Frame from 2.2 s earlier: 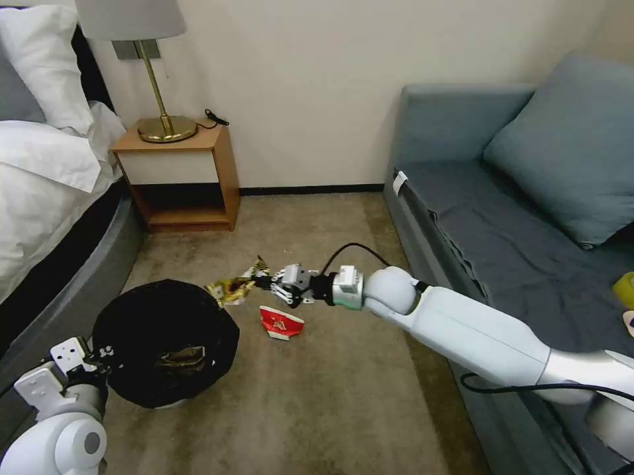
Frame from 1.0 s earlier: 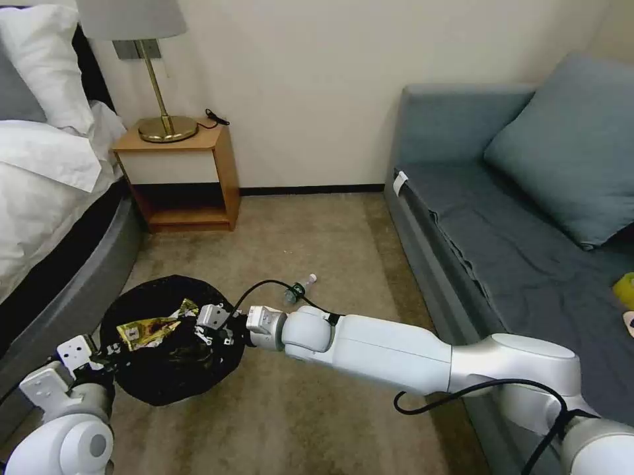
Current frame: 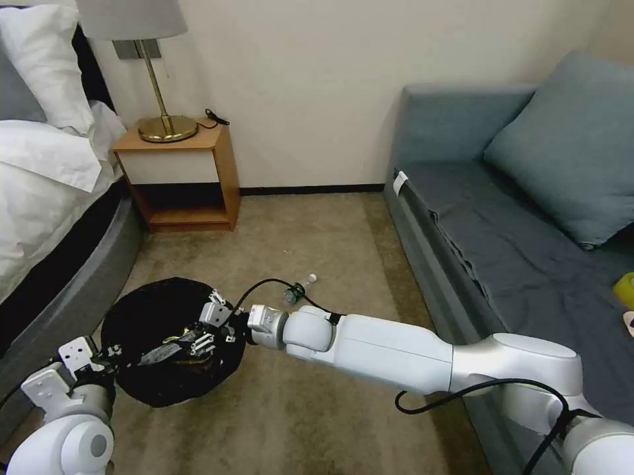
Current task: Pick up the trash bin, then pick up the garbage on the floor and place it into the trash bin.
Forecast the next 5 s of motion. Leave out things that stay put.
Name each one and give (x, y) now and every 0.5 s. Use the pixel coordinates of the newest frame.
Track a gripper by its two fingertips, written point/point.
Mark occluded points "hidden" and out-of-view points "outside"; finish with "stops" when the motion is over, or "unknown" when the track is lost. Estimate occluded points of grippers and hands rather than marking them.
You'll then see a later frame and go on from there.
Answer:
trash bin with black liner: (172, 343) (168, 342) (163, 342) (163, 343) (166, 342) (168, 341) (168, 340) (168, 339) (166, 337) (163, 336) (161, 336)
gold and silver snack wrapper: (171, 347) (166, 345) (162, 344) (162, 344) (164, 342) (166, 340) (167, 340) (167, 338) (164, 337) stops
flattened red paper cup: hidden hidden (281, 323) (281, 323) (281, 323) (281, 323) (281, 323) (281, 323) (281, 329) (280, 340) (279, 358)
plastic bottle with green label: (299, 290) (299, 290) (299, 290) (299, 290) (299, 290) (299, 290) (299, 290) (299, 290) (299, 296) (299, 304) (299, 319)
robot's left gripper: (115, 343)/(116, 342) (110, 343)/(112, 342) (101, 344)/(103, 343) (102, 343)/(104, 342) (104, 340)/(106, 339) (109, 339)/(111, 338) (107, 339)/(109, 338) (107, 338)/(109, 337) (105, 338)/(107, 337) (102, 337)/(104, 336) (100, 336)/(102, 335)
robot's right gripper: (193, 298)/(175, 341) (216, 240)/(189, 280) (321, 182)/(283, 205) (437, 162)/(385, 173) (469, 204)/(413, 207) (460, 228)/(404, 231) (449, 232)/(394, 236) (444, 233)/(391, 237) (440, 233)/(387, 238) stops

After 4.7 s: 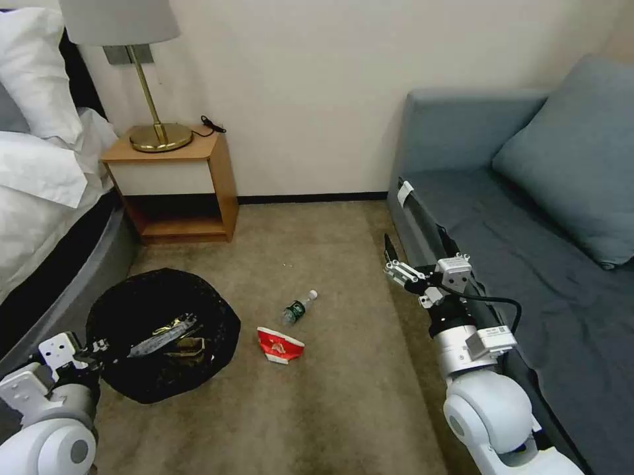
trash bin with black liner: (162, 336) (160, 336) (158, 336) (157, 340) (154, 344) (152, 346) stops
gold and silver snack wrapper: (161, 336) (158, 336) (157, 336) (156, 340) (153, 344) (151, 346) stops
flattened red paper cup: (279, 345) (279, 367) (277, 392) (277, 392) (277, 392) (277, 392) (277, 392) (277, 392) (277, 392) (276, 390) (275, 387)
plastic bottle with green label: (298, 309) (299, 326) (298, 344) stops
robot's left gripper: (101, 336)/(103, 335) (97, 337)/(99, 336) (96, 337)/(98, 336) (95, 341)/(97, 340) (91, 345)/(93, 344) (88, 347)/(90, 346) stops
robot's right gripper: (439, 234)/(387, 239) (435, 237)/(384, 242) (427, 233)/(377, 241) (369, 227)/(327, 243) (302, 256)/(273, 281) (294, 323)/(281, 356) (287, 342)/(278, 377) (285, 353)/(278, 387) (285, 367)/(279, 401) (288, 374)/(283, 404) (286, 383)/(283, 396)

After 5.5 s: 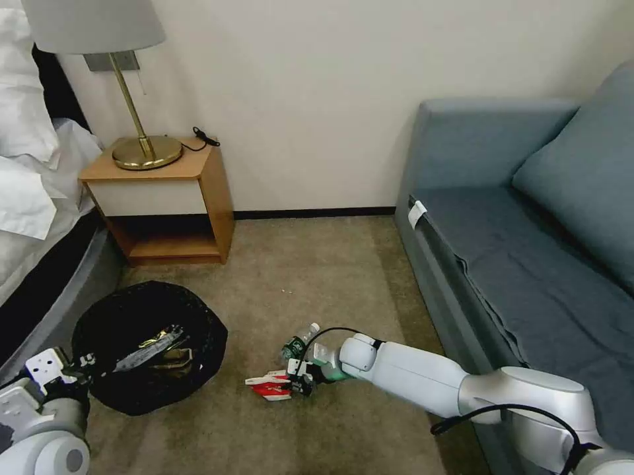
trash bin with black liner: (150, 348) (155, 350) (157, 351) (162, 350) (164, 350) (166, 350) (168, 350) (168, 350) (162, 348) (155, 348) (154, 345)
gold and silver snack wrapper: (149, 349) (154, 350) (155, 351) (160, 350) (162, 350) (164, 350) (165, 350) (163, 347) (158, 346) (150, 343) (150, 339)
flattened red paper cup: (273, 385) (291, 342) (276, 295) (218, 278) (202, 304) (185, 330) (182, 365) (176, 380) (171, 378) (161, 379) (159, 377)
robot's left gripper: (87, 351)/(89, 350) (92, 352)/(95, 351) (94, 352)/(96, 351) (102, 351)/(104, 350) (105, 350)/(107, 349) (108, 350)/(110, 349) (109, 351)/(111, 350) (107, 350)/(109, 349) (101, 350)/(102, 349) (85, 347)/(87, 346) (89, 343)/(91, 342)
robot's right gripper: (285, 387)/(284, 387) (302, 346)/(302, 346) (290, 302)/(290, 302) (232, 288)/(231, 289) (171, 328)/(170, 329) (180, 335)/(180, 336) (184, 321)/(172, 343) (197, 266)/(169, 305) (259, 241)/(238, 276) (265, 295)/(266, 333) (294, 319)/(305, 351)

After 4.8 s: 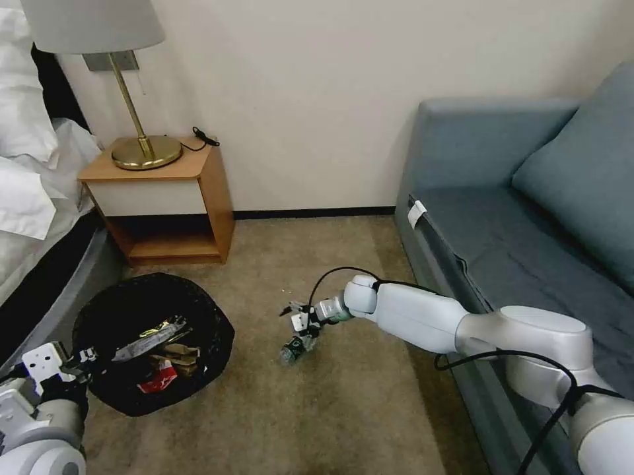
trash bin with black liner: (154, 345) (154, 345) (157, 345) (157, 349) (158, 350) (158, 351) (158, 351) (158, 352) (159, 352) (163, 351) (168, 351)
gold and silver snack wrapper: (150, 339) (150, 339) (154, 340) (154, 343) (154, 344) (155, 345) (155, 346) (155, 347) (156, 347) (159, 347) (164, 347)
flattened red paper cup: (158, 377) (159, 376) (163, 377) (162, 381) (163, 383) (163, 383) (163, 384) (163, 385) (165, 384) (169, 383) (174, 382)
plastic bottle with green label: (298, 344) (298, 344) (298, 344) (298, 344) (298, 344) (299, 345) (300, 345) (302, 345) (300, 343) (287, 328) (265, 300)
robot's left gripper: (87, 343)/(89, 342) (89, 343)/(91, 342) (94, 344)/(95, 344) (93, 349)/(95, 348) (93, 350)/(95, 349) (94, 350)/(96, 349) (94, 351)/(96, 350) (94, 353)/(96, 352) (94, 354)/(96, 353) (100, 353)/(101, 352) (102, 354)/(104, 353)
robot's right gripper: (281, 313)/(291, 347) (293, 325)/(305, 356) (292, 332)/(304, 363) (286, 335)/(297, 365) (292, 335)/(302, 366) (296, 334)/(305, 364) (297, 334)/(305, 364) (297, 343)/(302, 359) (289, 348)/(291, 353) (296, 334)/(297, 340) (288, 290)/(288, 296)

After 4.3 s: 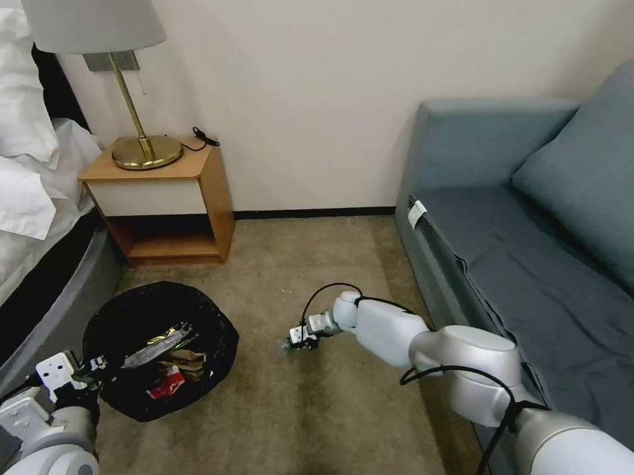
trash bin with black liner: (160, 351) (166, 351) (172, 351) (179, 351) (188, 350) (191, 348) (188, 346) (181, 340) (173, 334) (173, 328) (183, 332)
gold and silver snack wrapper: (157, 346) (162, 347) (167, 347) (174, 347) (183, 347) (187, 346) (186, 343) (182, 336) (178, 329) (183, 323) (196, 329)
flattened red paper cup: (166, 383) (172, 383) (177, 382) (184, 382) (195, 380) (200, 379) (198, 376) (193, 368) (188, 360) (195, 349) (207, 349)
plastic bottle with green label: (296, 339) (274, 312) (252, 284) (219, 265) (175, 293) (176, 320) (174, 329) (162, 334) (150, 339) (151, 339) (162, 345)
robot's left gripper: (98, 352)/(100, 351) (101, 352)/(103, 351) (106, 354)/(108, 353) (120, 351)/(122, 350) (131, 349)/(133, 349) (137, 346)/(139, 345) (139, 347)/(140, 346) (139, 345)/(140, 344) (126, 343)/(127, 342) (110, 336)/(111, 335) (129, 349)/(130, 348)
robot's right gripper: (292, 340)/(293, 345) (296, 314)/(296, 319) (278, 261)/(277, 268) (199, 261)/(194, 268) (171, 292)/(165, 300) (179, 323)/(173, 331) (187, 319)/(169, 345) (195, 296)/(165, 339) (228, 260)/(198, 302) (292, 238)/(263, 275) (340, 229)/(307, 263)

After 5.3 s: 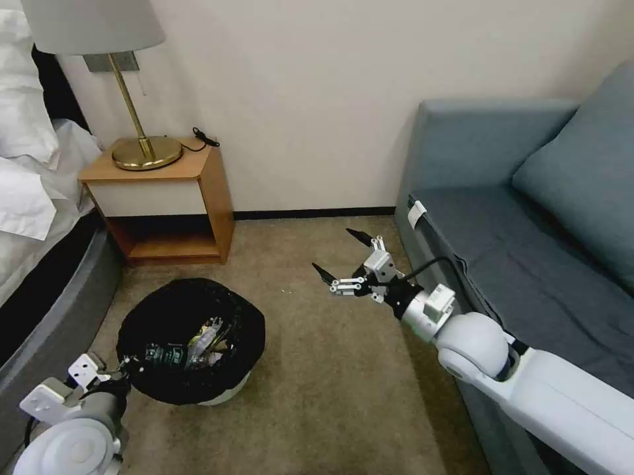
trash bin with black liner: (191, 342) (194, 355) (196, 360) (197, 364) (198, 367) stops
gold and silver snack wrapper: (204, 340) (206, 353) (207, 358) (208, 362) stops
flattened red paper cup: (212, 358) (214, 370) (213, 375) (213, 377) (214, 381) (216, 383) hidden hidden hidden hidden hidden
plastic bottle with green label: (168, 355) (172, 366) (174, 371) (175, 373) (176, 377) (177, 378) (184, 387) stops
robot's left gripper: (136, 358)/(138, 357) (143, 370)/(144, 369) (143, 370)/(144, 369) (145, 375)/(146, 374) (147, 378)/(148, 377) (145, 379)/(151, 373) (131, 377)/(158, 353) (118, 359)/(158, 334) (107, 333)/(155, 320) (128, 314)/(177, 313) (133, 304)/(184, 306)
robot's right gripper: (351, 233)/(317, 267) (351, 245)/(318, 279) (348, 248)/(315, 281) (347, 249)/(313, 281) (347, 250)/(313, 282) (351, 252)/(317, 283) (352, 250)/(317, 279) (355, 239)/(317, 265) (375, 231)/(334, 251) (416, 228)/(370, 239) (429, 232)/(378, 241)

